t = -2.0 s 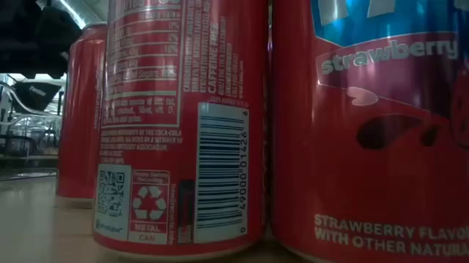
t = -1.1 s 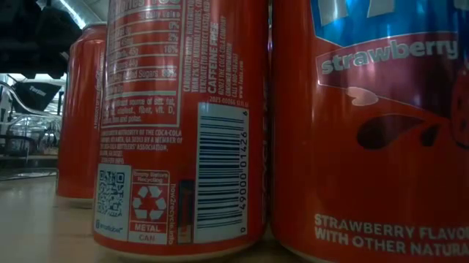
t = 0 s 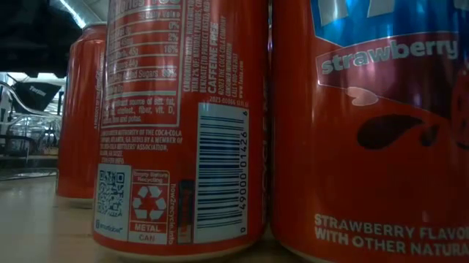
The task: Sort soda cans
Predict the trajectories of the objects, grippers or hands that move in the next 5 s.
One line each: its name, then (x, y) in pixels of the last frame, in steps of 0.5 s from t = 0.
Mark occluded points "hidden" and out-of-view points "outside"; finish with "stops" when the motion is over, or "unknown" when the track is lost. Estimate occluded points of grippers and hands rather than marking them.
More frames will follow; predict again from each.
clear plastic bin: (29, 139) (29, 139) (29, 139) (29, 139) (29, 139) (29, 139) (29, 139) (32, 136) (43, 135) (59, 136) hidden

